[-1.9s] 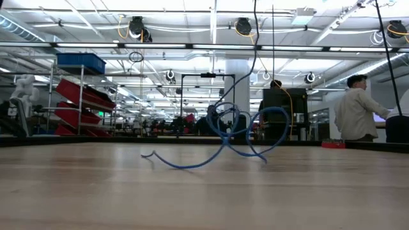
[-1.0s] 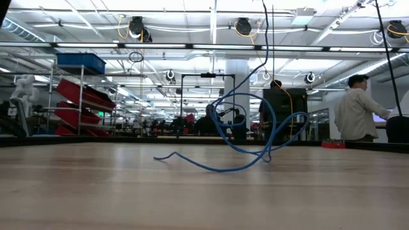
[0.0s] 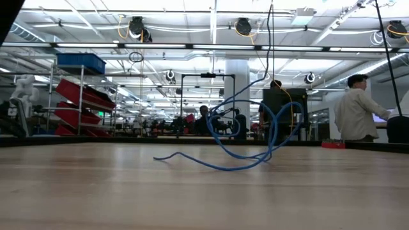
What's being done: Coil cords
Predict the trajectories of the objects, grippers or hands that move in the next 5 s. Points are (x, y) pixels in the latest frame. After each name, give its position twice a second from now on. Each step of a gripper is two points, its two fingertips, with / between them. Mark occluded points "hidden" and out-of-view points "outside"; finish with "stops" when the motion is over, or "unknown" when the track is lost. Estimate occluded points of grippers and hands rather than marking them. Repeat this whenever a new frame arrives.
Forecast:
blue cord: (247, 123) (254, 121) (244, 112) (231, 101) (234, 96) (253, 92) (268, 88) (302, 87) (293, 93) (301, 91) (318, 80)

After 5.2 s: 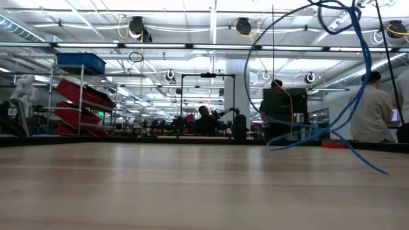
blue cord: (325, 75) (305, 82) (311, 84) (308, 83) (306, 81) (316, 83) (315, 80) (313, 77) (299, 77) (285, 77) (233, 58)

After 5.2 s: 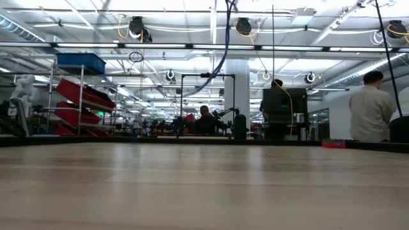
blue cord: (212, 51) (261, 81) (309, 111) (329, 123) (330, 124) (330, 126) (326, 128) (317, 131) (299, 131) (277, 128) (275, 126)

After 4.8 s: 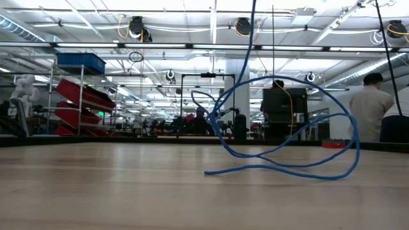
blue cord: (275, 126) (277, 124) (283, 117) (296, 96) (311, 88) (320, 82) (320, 82) (322, 83) (324, 84) (319, 87) (305, 100)
left gripper: outside outside outside outside outside outside outside outside (216, 10)/(311, 17) (228, 15)/(328, 18) (229, 8)/(344, 19)

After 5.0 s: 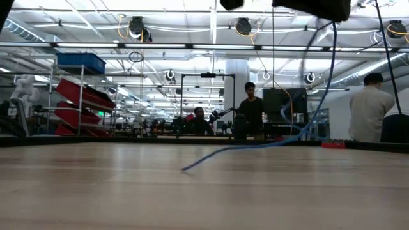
blue cord: (305, 100) hidden hidden hidden hidden hidden hidden (285, 11) (219, 40) (251, 27) (253, 46)

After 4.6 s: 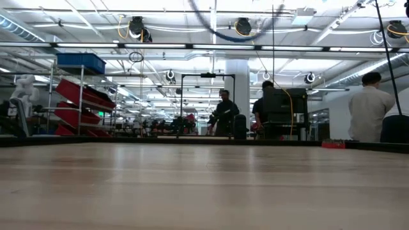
blue cord: (235, 28) (257, 50) (249, 160) (273, 146) (288, 138) (288, 138) (288, 138) (288, 138) (291, 137) (296, 131) (306, 123)

